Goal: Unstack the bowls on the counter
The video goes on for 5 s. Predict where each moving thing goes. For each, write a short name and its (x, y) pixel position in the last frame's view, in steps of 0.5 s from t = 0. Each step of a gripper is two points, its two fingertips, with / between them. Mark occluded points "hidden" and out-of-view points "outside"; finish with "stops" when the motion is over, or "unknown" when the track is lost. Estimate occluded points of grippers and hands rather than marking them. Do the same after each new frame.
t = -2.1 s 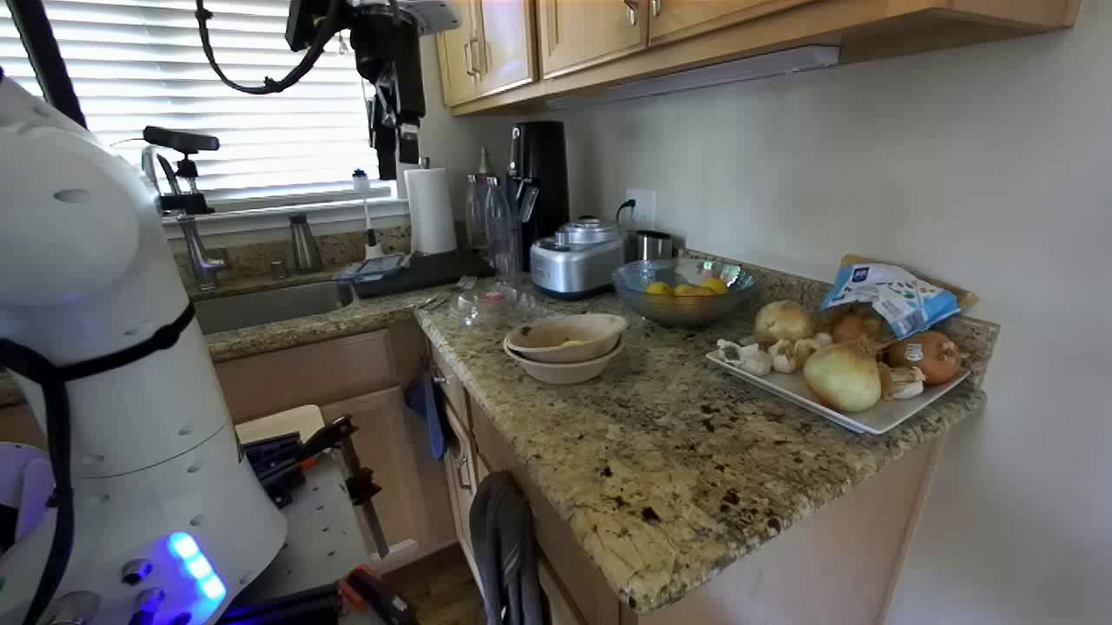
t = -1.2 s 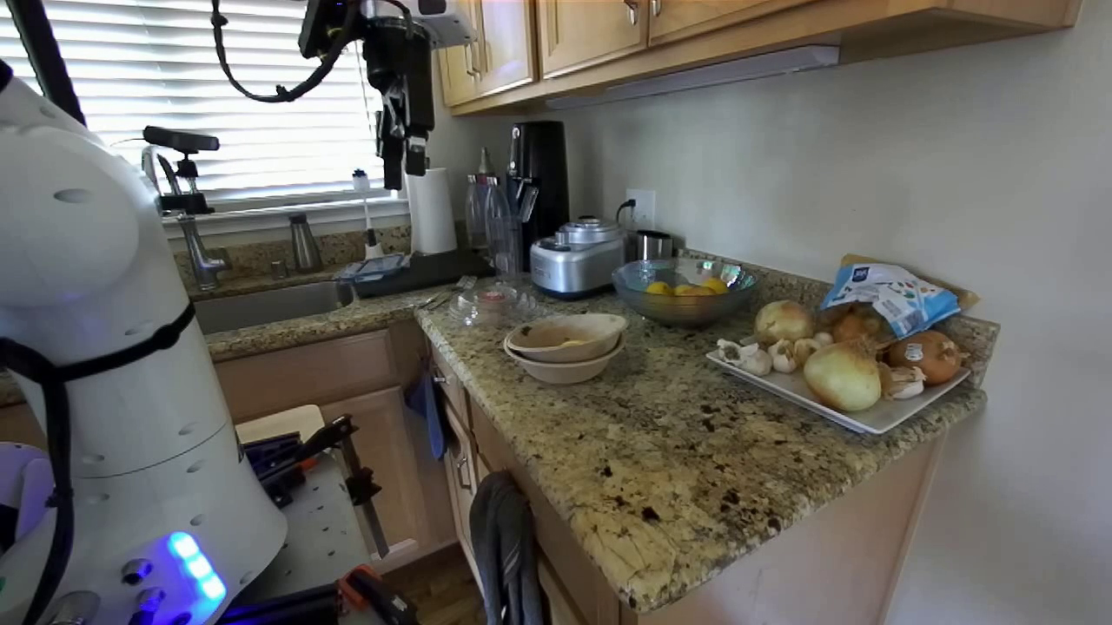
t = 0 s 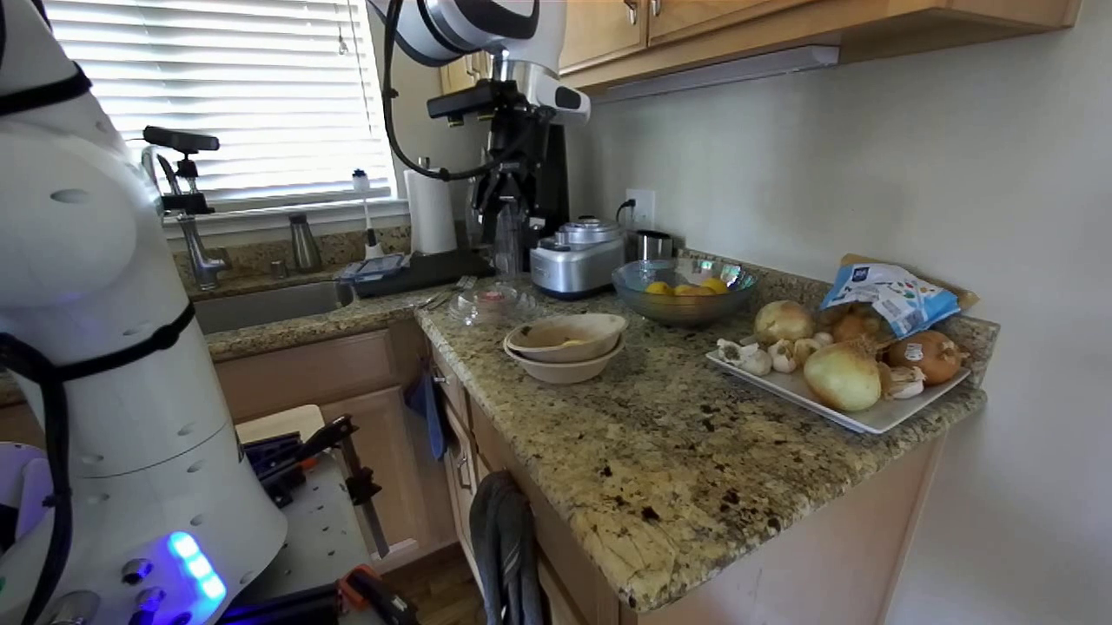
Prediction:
gripper: (530, 248)/(491, 243) (532, 244)/(492, 240) (568, 251)/(528, 245) (611, 282)/(569, 270) (621, 312)/(580, 295) (620, 315)/(580, 298) (618, 336)/(577, 317) (620, 350)/(590, 336) (613, 347)/(604, 342) (610, 342)/(608, 341) (610, 333)/(608, 332)

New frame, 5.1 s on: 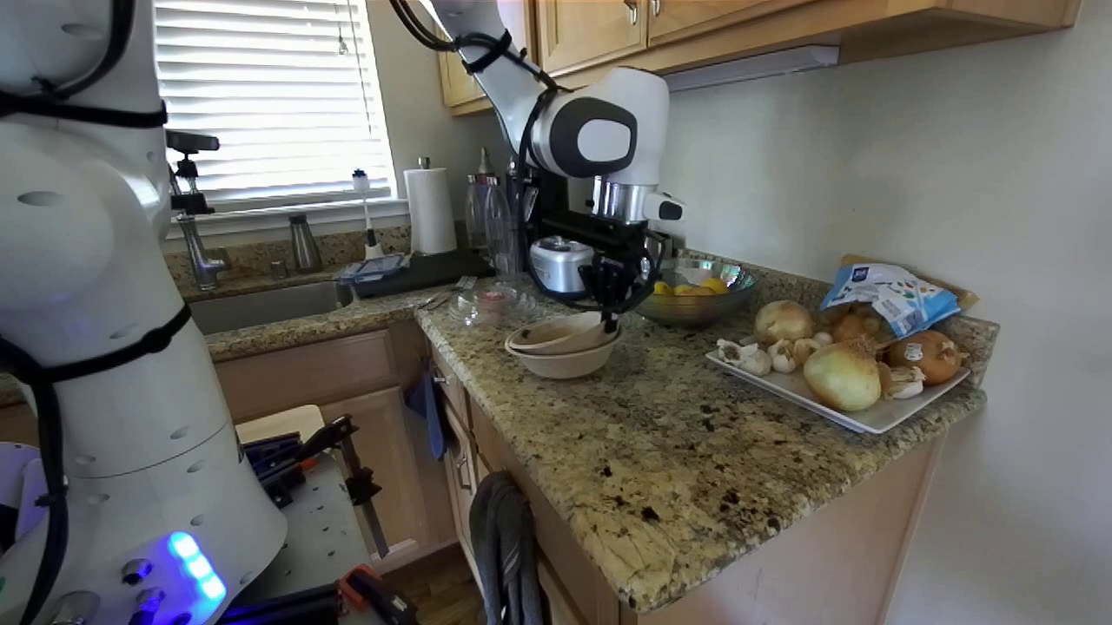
beige bowl with lemon slice: (566, 335) (566, 333) (566, 330) (565, 324) (576, 314) (600, 304) (626, 301) (642, 304) (644, 304) (661, 305) (690, 316)
gripper: (610, 332)/(608, 330) (608, 325)/(606, 324) (607, 315)/(604, 314) (607, 308)/(604, 307) (614, 292)/(611, 291) (634, 276)/(632, 276) (673, 275)/(671, 274) (690, 277)/(687, 276) (690, 277)/(688, 276) (705, 277)/(703, 276) (744, 286)/(742, 285)

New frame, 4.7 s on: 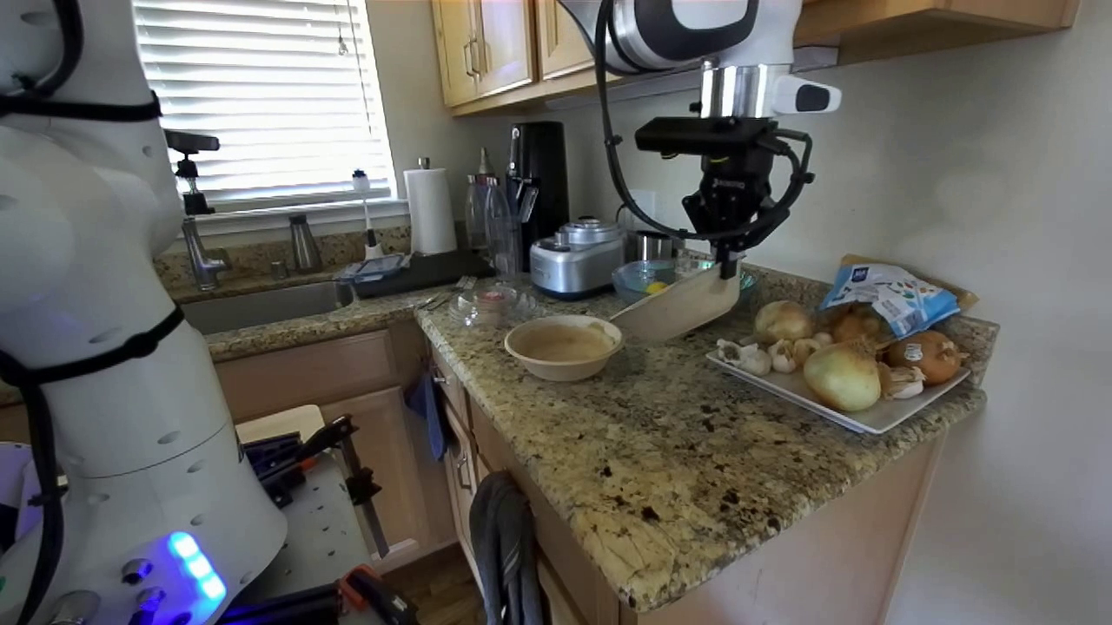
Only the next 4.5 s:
beige bowl with lemon slice: (678, 306) (698, 328) (693, 384) (688, 390) (682, 397) (678, 404) (687, 410) (674, 409) stops
gripper: (727, 277)/(725, 276) (752, 304)/(750, 303) (747, 364)/(745, 363) (737, 401)/(735, 400) (738, 418)/(737, 417) (739, 424)/(730, 416) (755, 426)/(716, 398) (753, 428)/(691, 392) (737, 410)/(675, 385) (761, 396)/(699, 383)

